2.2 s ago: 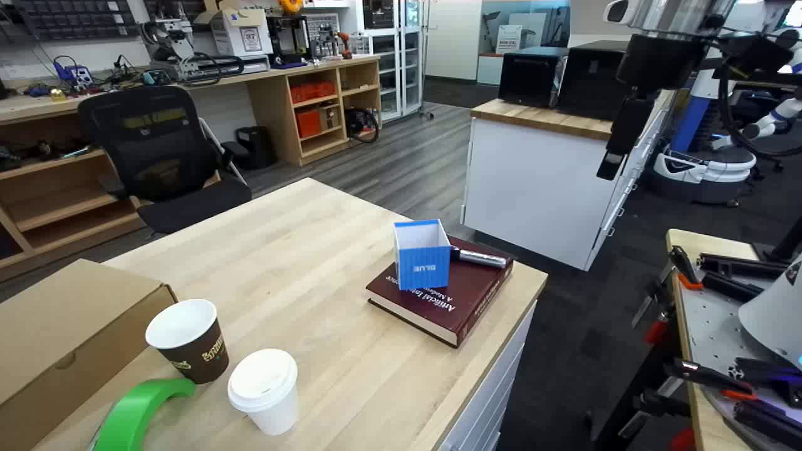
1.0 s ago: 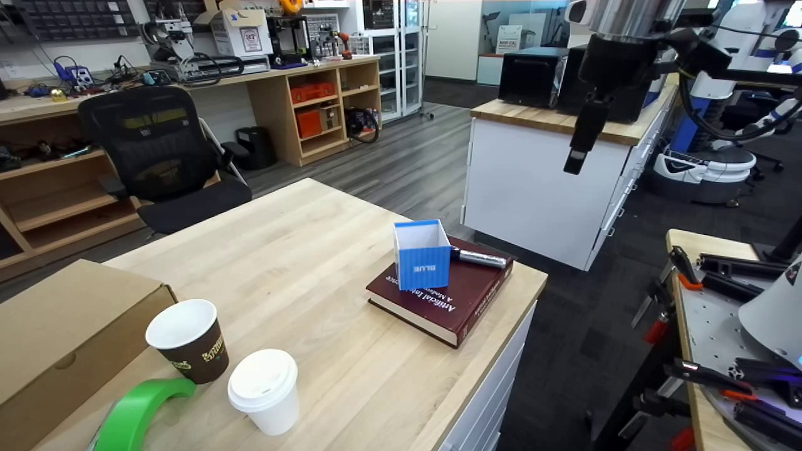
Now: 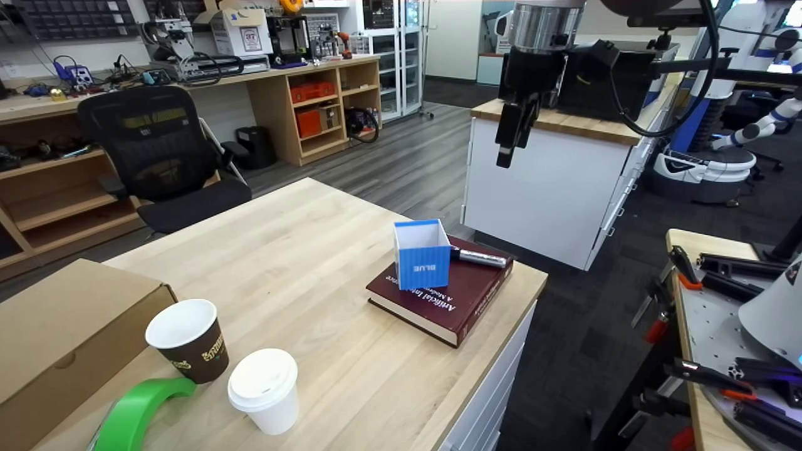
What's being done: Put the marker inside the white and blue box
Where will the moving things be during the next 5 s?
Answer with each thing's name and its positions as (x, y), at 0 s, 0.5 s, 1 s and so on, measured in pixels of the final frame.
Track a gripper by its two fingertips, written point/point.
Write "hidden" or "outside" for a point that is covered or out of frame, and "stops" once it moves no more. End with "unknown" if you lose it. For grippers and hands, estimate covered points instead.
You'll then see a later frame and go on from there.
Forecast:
gripper: (518, 146)/(503, 165) (514, 154)/(500, 173) (492, 179)/(480, 203) (479, 193)/(467, 217) (477, 205)/(465, 230) (477, 219)/(466, 245) (474, 229)/(463, 255) (473, 229)/(462, 255) (468, 227)/(457, 252) (461, 231)/(451, 257) (461, 235)/(451, 259)

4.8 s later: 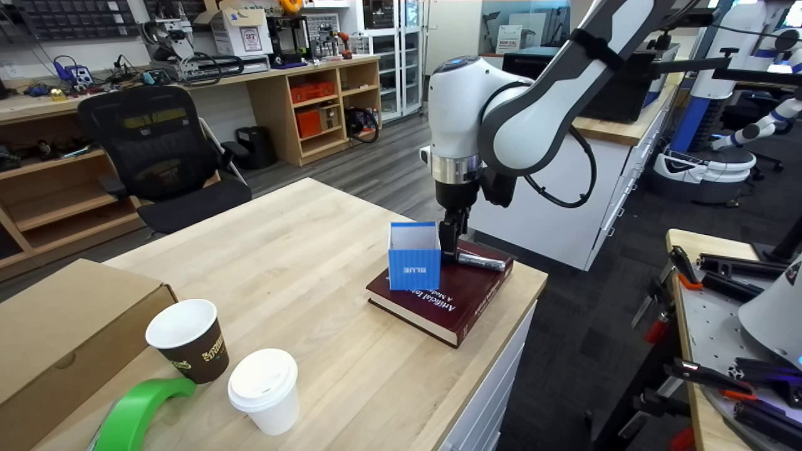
gray marker with black cap: (475, 259) (475, 259) (475, 259) (473, 249) (470, 236) (462, 205) (449, 171) (430, 152) (412, 155) (390, 167) (378, 180)
gripper: (461, 233)/(451, 259) (459, 244)/(453, 261) (460, 253)/(455, 267) (458, 255)/(455, 263) (457, 232)/(453, 240) (456, 203)/(452, 210) (439, 166)/(435, 173) (420, 140)/(414, 147) (404, 148)/(397, 155) (379, 165)/(371, 172) (367, 167)/(357, 174)

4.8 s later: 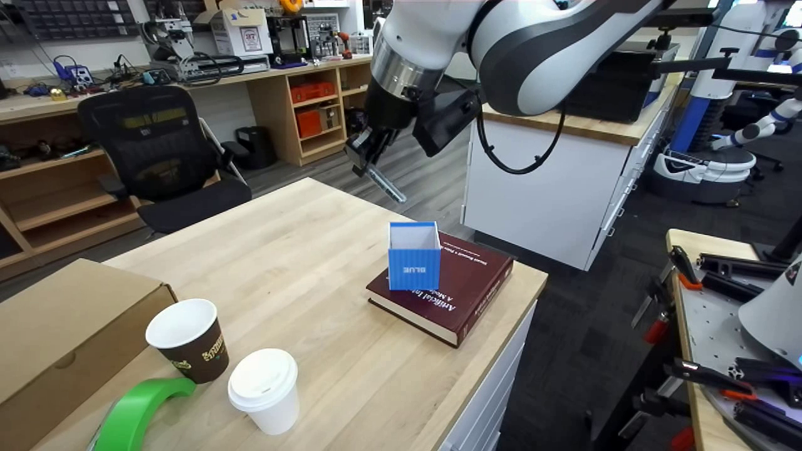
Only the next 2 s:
gray marker with black cap: (376, 174) (381, 188) (390, 207) (396, 226) (401, 243)
gripper: (367, 164)/(358, 172) (374, 177)/(365, 185) (383, 196)/(375, 203) (390, 204)/(379, 213) (401, 196)/(374, 218)

